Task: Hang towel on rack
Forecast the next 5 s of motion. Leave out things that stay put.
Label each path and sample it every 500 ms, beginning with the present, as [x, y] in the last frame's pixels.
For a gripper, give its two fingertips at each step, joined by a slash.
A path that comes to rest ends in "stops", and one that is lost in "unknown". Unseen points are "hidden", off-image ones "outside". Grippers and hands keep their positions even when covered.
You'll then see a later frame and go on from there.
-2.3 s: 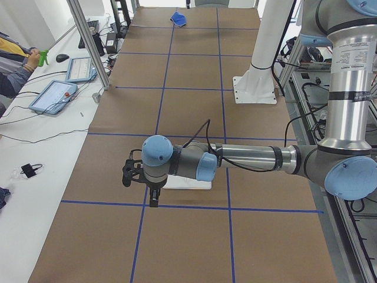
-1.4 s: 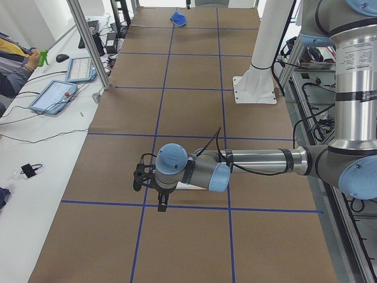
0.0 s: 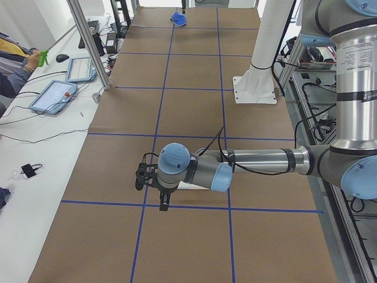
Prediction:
blue towel: [178, 19] [178, 19] [178, 19] [178, 19] [178, 19] [175, 17] [171, 15] [173, 13] [176, 21] [179, 36] [181, 53]
robot's left gripper: [163, 205]/[166, 183] [166, 208]/[168, 185] [166, 209]/[169, 187] [167, 211]/[170, 188] [167, 211]/[170, 188] [168, 210]/[170, 188] [167, 207]/[170, 184] [157, 185]/[157, 164] [146, 144]/[142, 126] [145, 117]/[145, 100] [150, 102]/[148, 85]
robot's right gripper: [185, 15]/[185, 11] [177, 16]/[174, 12] [174, 14]/[170, 11] [177, 20]/[172, 16] [178, 22]/[173, 20] [173, 21]/[172, 21] [165, 3]/[165, 3] [169, 5]/[169, 5] [175, 25]/[174, 25] [180, 42]/[180, 41] [179, 49]/[179, 49]

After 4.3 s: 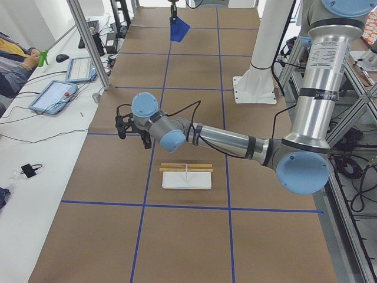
blue towel: [178, 29] [181, 46] [182, 58] [181, 61] [180, 62] [179, 61] [179, 59] [177, 61] [174, 83] [171, 105] [170, 130]
robot's left gripper: [143, 125]/[140, 107] [147, 112]/[147, 94] [158, 91]/[156, 74] [167, 83]/[165, 66] [169, 80]/[167, 64] [169, 81]/[167, 65] [172, 77]/[171, 66] [172, 70]/[172, 69] [170, 67]/[170, 67] [166, 75]/[166, 74] [164, 104]/[164, 104]
robot's right gripper: [178, 38]/[178, 37] [181, 46]/[181, 46] [176, 54]/[176, 54] [175, 55]/[175, 55] [174, 57]/[174, 57] [174, 54]/[174, 54] [172, 52]/[172, 52] [173, 52]/[172, 52] [171, 48]/[170, 51] [164, 31]/[163, 37] [162, 26]/[162, 28]

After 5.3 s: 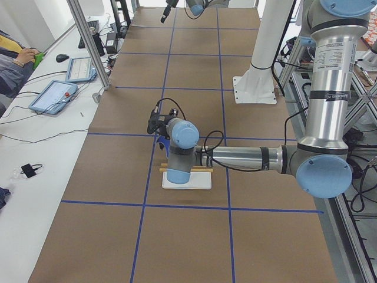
blue towel: [170, 144] [184, 153] [190, 159] [192, 164] [191, 167] [190, 168] [189, 170] [189, 172] stops
robot's left gripper: [167, 121]/[167, 121] [179, 137]/[179, 137] [191, 152]/[191, 152] [188, 170]/[188, 170] [184, 178]/[184, 178] [181, 191]/[180, 184] [171, 217]/[169, 194] [155, 227]/[158, 203] [145, 219]/[150, 196] [149, 211]/[155, 189] [155, 205]/[160, 184]
robot's right gripper: [162, 23]/[162, 24] [162, 21]/[163, 21] [162, 19]/[163, 19] [161, 18]/[162, 18] [161, 18]/[162, 18] [160, 18]/[162, 18] [160, 15]/[161, 13] [168, 13]/[167, 8] [180, 14]/[178, 8] [186, 13]/[183, 7] [187, 9]/[183, 5]

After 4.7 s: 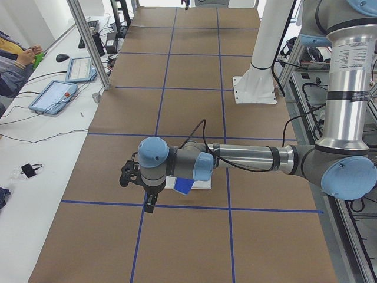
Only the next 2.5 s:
robot's left gripper: [151, 208]/[158, 187] [157, 205]/[163, 183] [161, 204]/[166, 182] [160, 202]/[165, 181] stops

